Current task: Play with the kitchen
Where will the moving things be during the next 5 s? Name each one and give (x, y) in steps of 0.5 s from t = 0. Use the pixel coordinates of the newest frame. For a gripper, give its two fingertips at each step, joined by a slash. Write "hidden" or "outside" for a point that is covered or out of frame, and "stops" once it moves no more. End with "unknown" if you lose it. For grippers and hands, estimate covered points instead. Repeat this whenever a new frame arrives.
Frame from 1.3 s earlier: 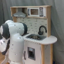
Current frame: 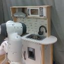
robot gripper: (13, 44)/(20, 45) (12, 43)/(18, 44) (12, 42)/(18, 43) (11, 41)/(17, 43) stops

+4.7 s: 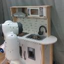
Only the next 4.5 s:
robot gripper: (12, 41)/(17, 43) (12, 41)/(18, 42) (12, 42)/(18, 42) (12, 42)/(18, 42) (13, 42)/(18, 42) (13, 42)/(18, 41) (13, 42)/(18, 41) (13, 42)/(17, 41) stops

